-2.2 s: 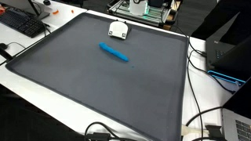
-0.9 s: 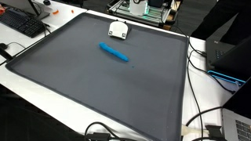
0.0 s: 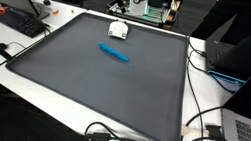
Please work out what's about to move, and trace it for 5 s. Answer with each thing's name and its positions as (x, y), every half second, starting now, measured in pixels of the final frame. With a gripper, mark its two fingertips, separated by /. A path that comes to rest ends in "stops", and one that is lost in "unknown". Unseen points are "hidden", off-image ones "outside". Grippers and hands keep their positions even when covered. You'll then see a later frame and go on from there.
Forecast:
white dough cutter: (118, 30) (118, 30) (118, 30) (118, 30) (118, 30) (118, 30) (117, 30) (117, 30) (117, 30) (118, 28) (120, 22)
gripper: (123, 8)/(124, 13) (122, 14)/(122, 20) (122, 19)/(122, 25) (121, 22)/(121, 28) (121, 24)/(120, 30) (120, 25)/(119, 31) (120, 28)/(118, 32) (120, 31)/(119, 32) (120, 31)/(120, 32) (120, 30)/(119, 31) (124, 23)/(124, 23)

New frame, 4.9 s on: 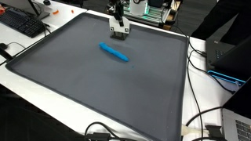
white dough cutter: (119, 25) (124, 16) (123, 22) (122, 28) (121, 34) (121, 35) (125, 41) (124, 46) (122, 50) (121, 53) (120, 55)
gripper: (122, 26)/(122, 26) (127, 17)/(127, 17) (128, 19)/(128, 19) (125, 27)/(125, 27) (122, 32)/(123, 32) (122, 32)/(123, 32) (127, 37)/(128, 37) (126, 43)/(127, 43) (124, 47)/(125, 47) (123, 49)/(124, 50) (122, 51)/(123, 51)

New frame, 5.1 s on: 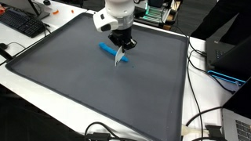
white dough cutter: (120, 55) (121, 55) (122, 55) (123, 55) (124, 54) (117, 50) (114, 48) (115, 49) (115, 51) stops
gripper: (122, 51)/(123, 52) (122, 52)/(123, 52) (123, 51)/(123, 52) (126, 51)/(126, 52) (126, 50)/(126, 50) (119, 45)/(120, 45) (116, 44)/(117, 45) (117, 46)/(118, 46) (118, 46)/(118, 47) (118, 47)/(119, 48) (119, 48)/(120, 48)

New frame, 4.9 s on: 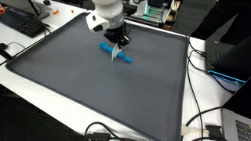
white dough cutter: (116, 52) (117, 52) (117, 52) (115, 49) (111, 46) (108, 45) (108, 46) (109, 47) (110, 48) stops
gripper: (119, 48)/(120, 48) (120, 48)/(121, 48) (120, 48)/(120, 48) (118, 45)/(118, 46) (113, 42)/(114, 42) (110, 41)/(111, 42) (111, 42)/(111, 43) (112, 43)/(112, 43) (112, 44)/(113, 44) stops

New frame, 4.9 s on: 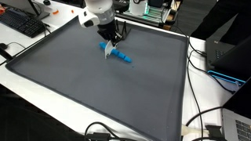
white dough cutter: (111, 49) (111, 49) (112, 49) (112, 48) (106, 43) (103, 40) (104, 41) (105, 43) (106, 44) stops
gripper: (113, 45)/(114, 45) (113, 45)/(114, 45) (115, 45)/(115, 46) (114, 44)/(115, 45) (109, 40)/(109, 40) (106, 37)/(106, 38) (107, 38)/(108, 39) (108, 40)/(108, 40) (109, 41)/(109, 41) stops

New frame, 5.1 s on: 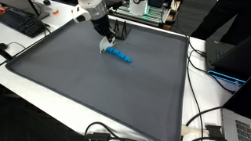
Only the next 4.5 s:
white dough cutter: (107, 44) (107, 44) (108, 43) (108, 41) (110, 32) (114, 26) (118, 22) (119, 23) (118, 26) (118, 28)
gripper: (109, 41)/(110, 42) (109, 41)/(110, 41) (110, 40)/(111, 40) (111, 38)/(111, 39) (112, 31)/(113, 31) (117, 25)/(118, 25) (123, 21)/(123, 21) (122, 24)/(122, 24) (122, 27)/(122, 28) (121, 29)/(121, 29)

